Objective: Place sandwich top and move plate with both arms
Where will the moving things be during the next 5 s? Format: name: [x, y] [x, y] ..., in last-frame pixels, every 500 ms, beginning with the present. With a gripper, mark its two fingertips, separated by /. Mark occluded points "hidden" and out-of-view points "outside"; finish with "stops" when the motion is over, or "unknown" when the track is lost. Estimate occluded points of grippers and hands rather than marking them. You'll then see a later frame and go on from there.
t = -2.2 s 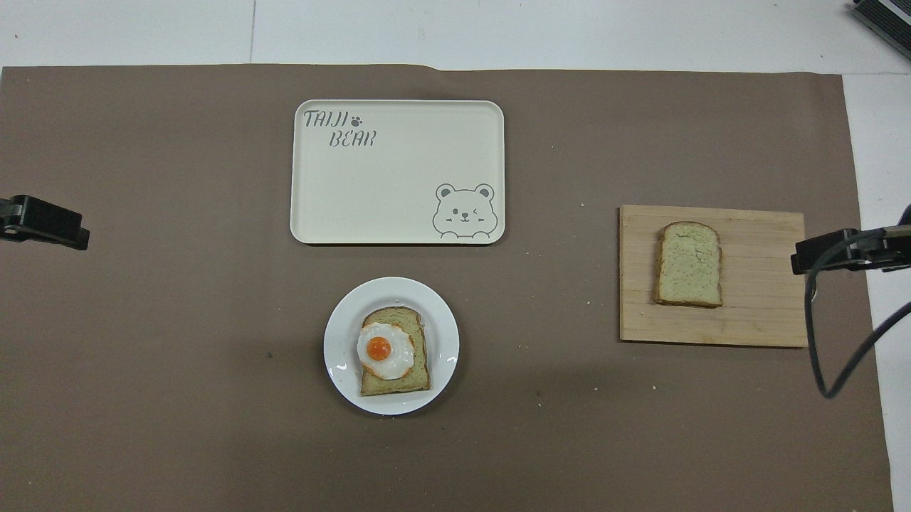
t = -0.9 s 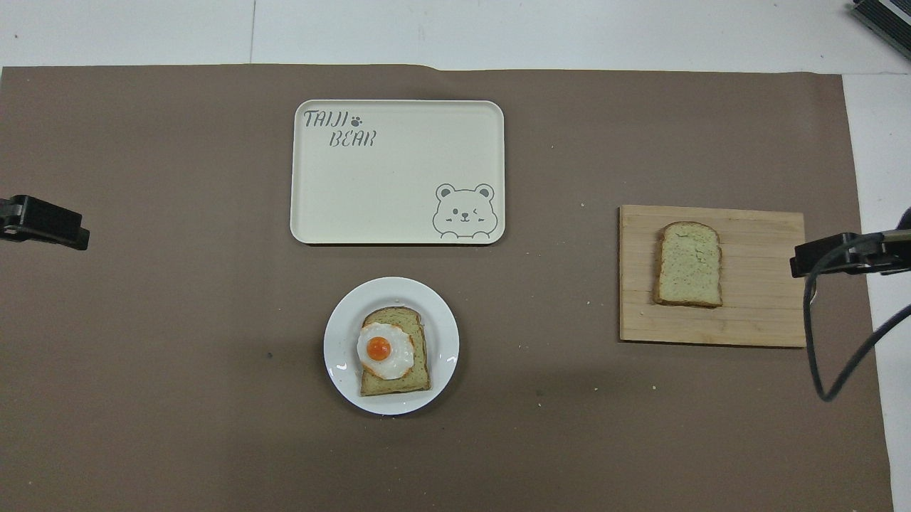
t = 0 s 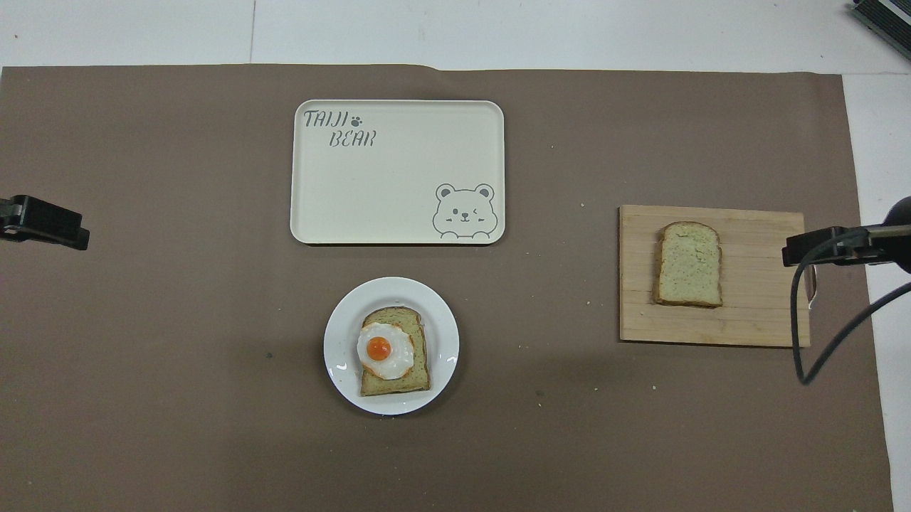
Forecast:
plain bread slice: [689, 265] [689, 265] [689, 265] [689, 265] [689, 265] [689, 265] [689, 265] [689, 265] [685, 258] [658, 260] [596, 271]
robot's right gripper: [871, 255]/[790, 257] [860, 249]/[785, 251] [821, 235]/[757, 236] [772, 229]/[717, 233] [754, 252]/[705, 252] [738, 262]/[693, 261] [731, 265]/[697, 266] [716, 266]/[704, 266] [713, 259]/[709, 259] [709, 253]/[705, 253] [637, 262]/[632, 263]

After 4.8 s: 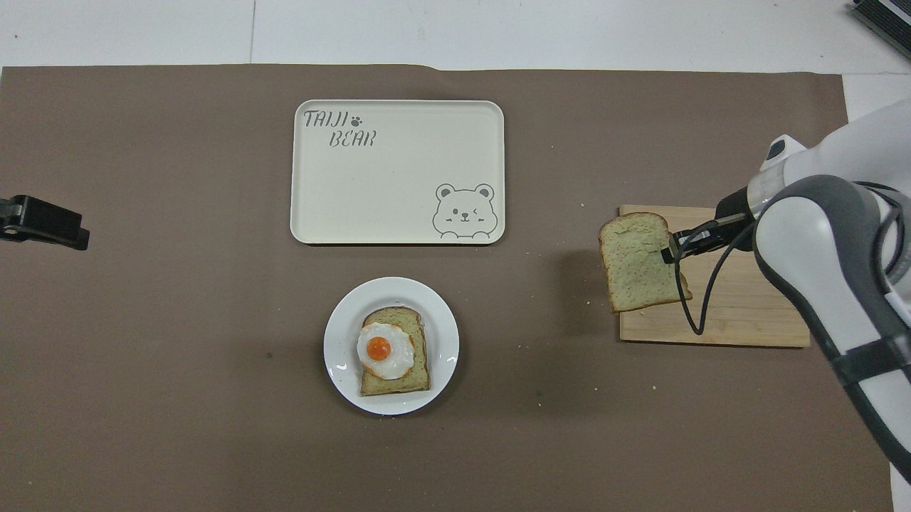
plain bread slice: [642, 262] [548, 281] [466, 305] [409, 325] [394, 343] [395, 345] [400, 345] stops
robot's left gripper: [80, 241]/outside [80, 241]/outside [80, 241]/outside [80, 241]/outside [80, 241]/outside [80, 241]/outside [138, 256]/[69, 257] [223, 274]/[174, 283] [273, 305]/[234, 305] [333, 341]/[298, 336] [350, 356]/[327, 352]
robot's right gripper: [672, 255]/[667, 256] [580, 275]/[575, 276] [499, 300]/[494, 301] [433, 320]/[429, 320] [424, 347]/[419, 348] [426, 343]/[422, 344] [457, 324]/[425, 325] [553, 266]/[500, 267] [638, 238]/[579, 242] [696, 221]/[627, 223] [768, 206]/[692, 201]

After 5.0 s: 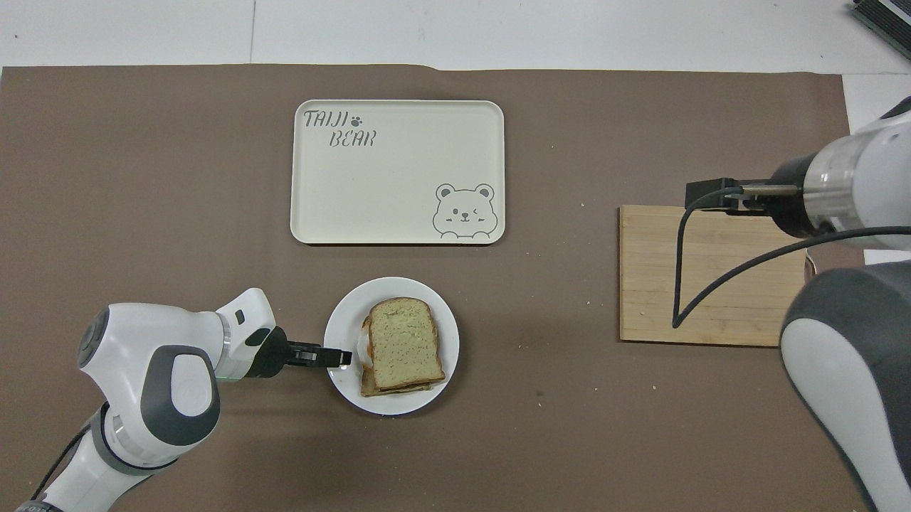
plain bread slice: [404, 344] [405, 346] [410, 352] [404, 344] [391, 319] [370, 252] [377, 225] [397, 176] [414, 161] stops
white round plate: [391, 346] [392, 346] [395, 348] [388, 341] [374, 317] [353, 251] [358, 225] [378, 177] [398, 162] stops
bread slice with fried egg: [393, 351] [393, 352] [395, 354] [387, 347] [373, 324] [351, 260] [358, 233] [380, 184] [400, 169] stops
robot's left gripper: [351, 357]/[328, 354] [357, 365]/[340, 362] [356, 362]/[352, 362] [341, 351]/[338, 351] [319, 313]/[317, 314] [304, 254]/[303, 255] [306, 193]/[304, 195] [335, 180]/[333, 182] [355, 177]/[345, 185] [302, 167]/[272, 189] [234, 192]/[183, 198]
robot's right gripper: [774, 204]/[699, 198] [889, 226]/[806, 209] outside/[871, 241] outside/[840, 278] [868, 290]/[783, 290] [880, 266]/[799, 272] stops

